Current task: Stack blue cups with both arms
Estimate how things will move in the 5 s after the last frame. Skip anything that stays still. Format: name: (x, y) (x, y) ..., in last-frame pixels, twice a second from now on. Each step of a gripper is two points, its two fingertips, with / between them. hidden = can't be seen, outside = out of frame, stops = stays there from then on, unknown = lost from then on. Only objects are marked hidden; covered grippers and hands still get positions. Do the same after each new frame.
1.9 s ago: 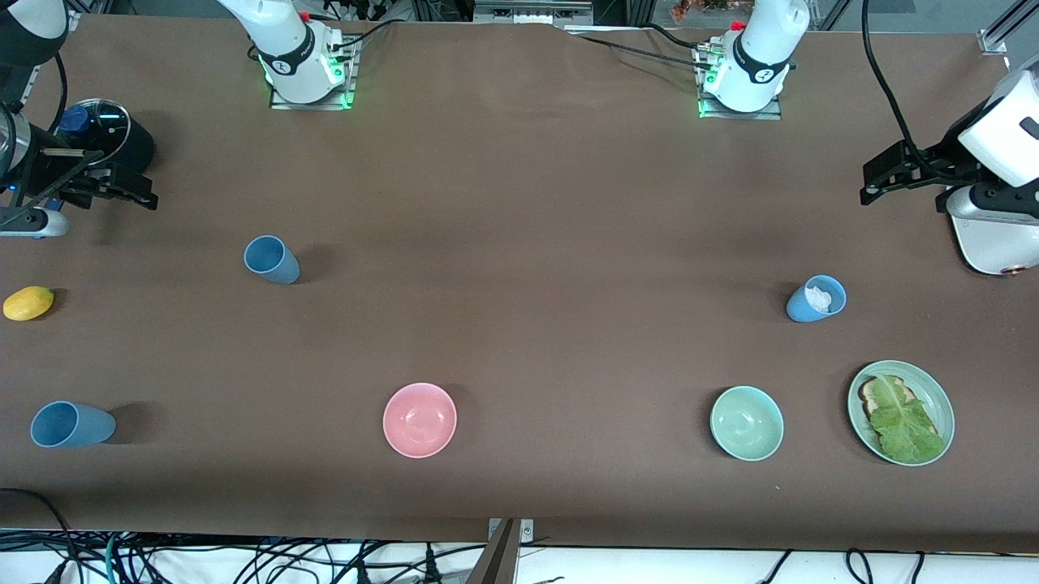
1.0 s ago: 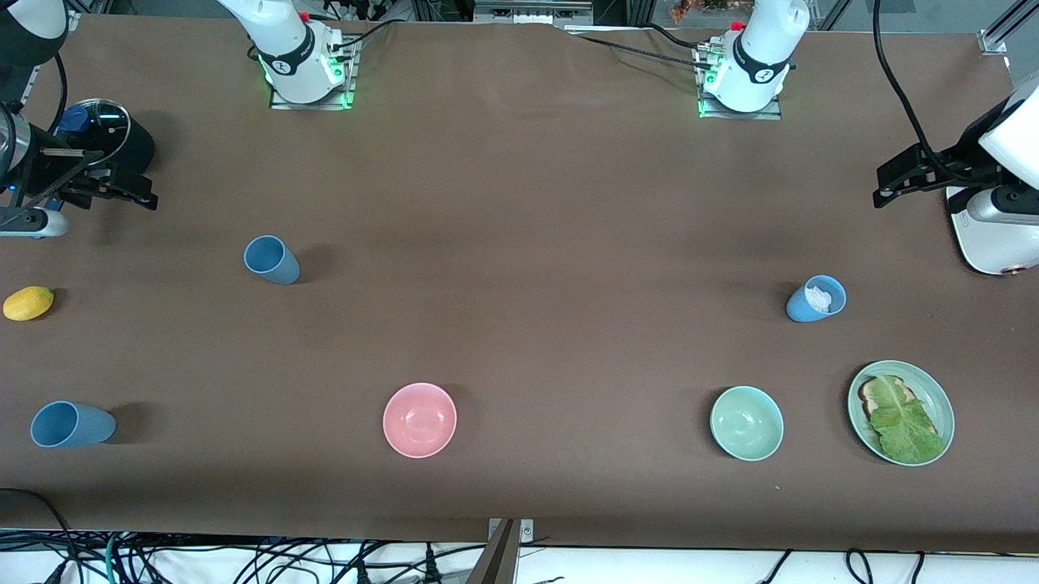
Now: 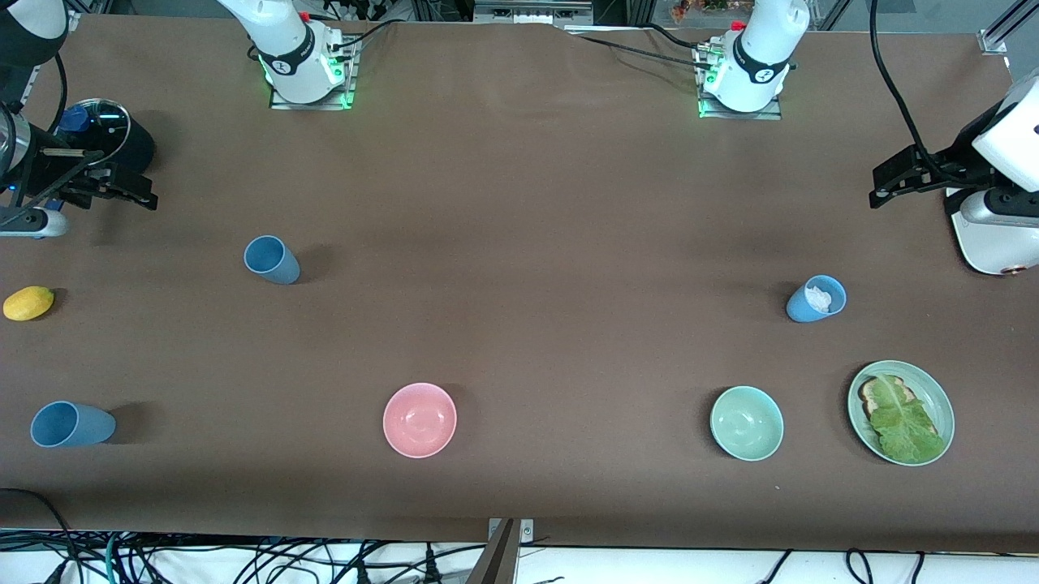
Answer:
robot's left gripper: (874, 201)/(943, 206) (871, 203)/(940, 208) (871, 203)/(940, 209) (870, 203)/(939, 209) (902, 210)/(970, 216) (929, 223)/(992, 228) (894, 260)/(950, 263) (864, 275)/(915, 279) (844, 286)/(889, 289) (831, 291)/(875, 293) (821, 296)/(864, 298)

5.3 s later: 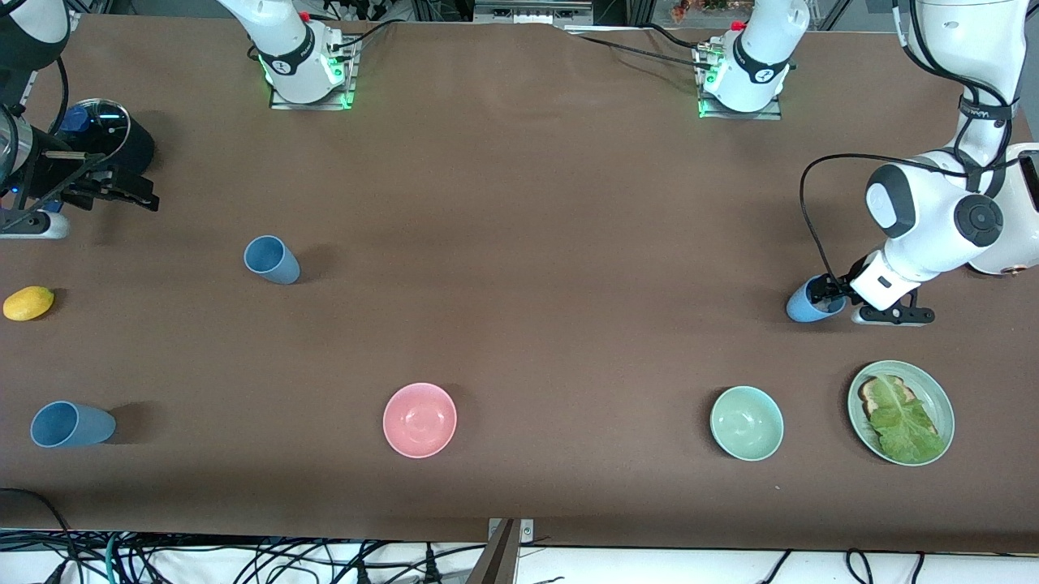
blue cup with crumpled paper: (817, 298) (817, 297) (817, 295) (812, 295) (730, 290) (645, 286) (571, 283) (527, 284) (505, 282) stops
robot's left gripper: (815, 299)/(853, 300) (827, 301)/(834, 301) (829, 299)/(832, 299) (827, 300)/(829, 301) (766, 302)/(768, 302) (658, 284)/(661, 283) (582, 281)/(585, 279) (532, 276)/(534, 274) (514, 271)/(516, 269) stops
robot's right gripper: (94, 204)/(154, 205) (95, 205)/(155, 206) (96, 205)/(156, 206) (111, 216)/(169, 216) (132, 231)/(184, 233) (157, 240)/(205, 242) (194, 244)/(238, 246) (206, 250)/(249, 251) (222, 256)/(265, 258) (240, 259)/(259, 261) (253, 260)/(255, 260)

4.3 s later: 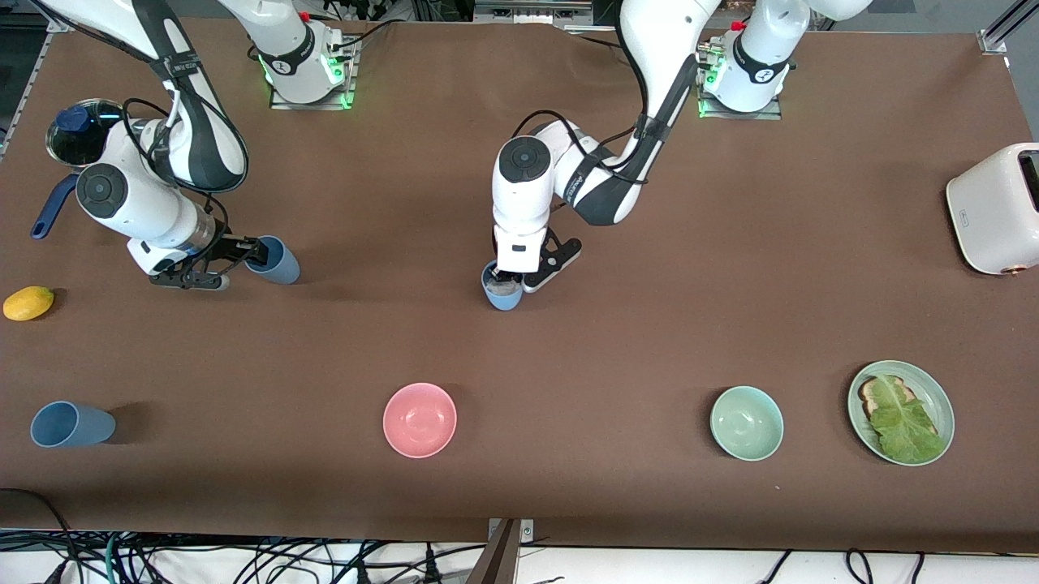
empty blue cup: (271, 260) (276, 259) (281, 258) (314, 252) (341, 247) (387, 250) (443, 259) (490, 268) (498, 270) (502, 272) (504, 276)
robot's left gripper: (514, 277)/(516, 275) (516, 278)/(518, 277) (509, 284)/(524, 273) (502, 286)/(520, 272) (500, 274)/(523, 259) (519, 261)/(550, 244) (580, 254)/(619, 238) (713, 263)/(769, 249) (831, 268)/(891, 262) (908, 262)/(972, 256) (926, 251)/(995, 251)
robot's right gripper: (234, 258)/(263, 261) (251, 260)/(253, 261) (256, 256)/(258, 256) (288, 248)/(291, 248) (319, 242)/(321, 243) (364, 243)/(367, 243) (424, 253)/(427, 254) (471, 261)/(474, 262) (479, 263)/(481, 264) stops

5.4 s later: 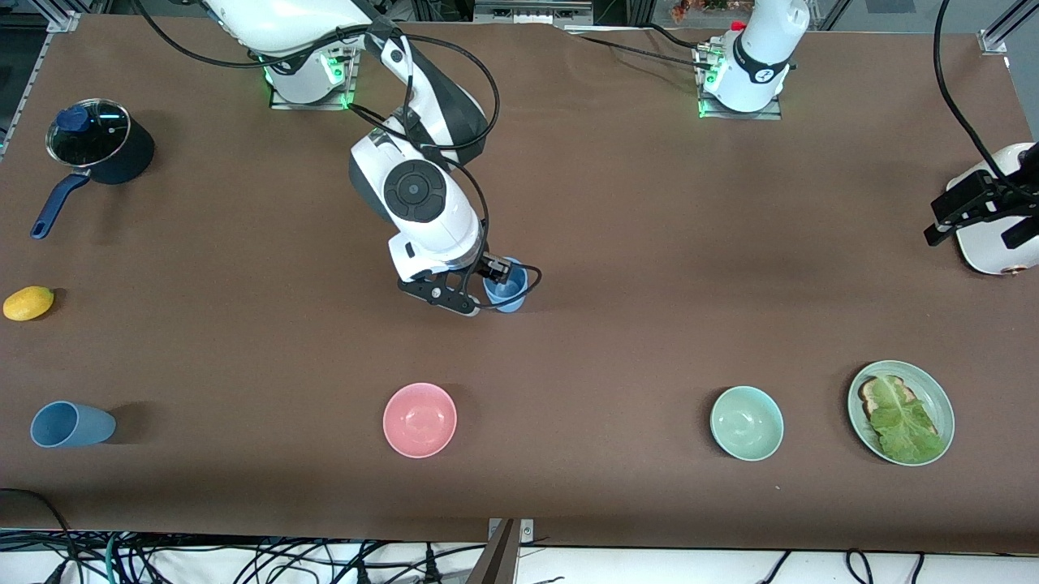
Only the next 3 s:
robot's left gripper: (930, 239)/(1003, 242) (925, 234)/(997, 236) (912, 230)/(983, 234) (920, 227)/(993, 230) (920, 225)/(992, 228) (914, 217)/(984, 220) (908, 209)/(977, 212)
robot's right gripper: (467, 269)/(494, 279) (401, 267)/(450, 282) (300, 262)/(354, 273) (176, 231)/(233, 238) (73, 184)/(135, 194) (78, 189)/(139, 197) (80, 190)/(140, 199)

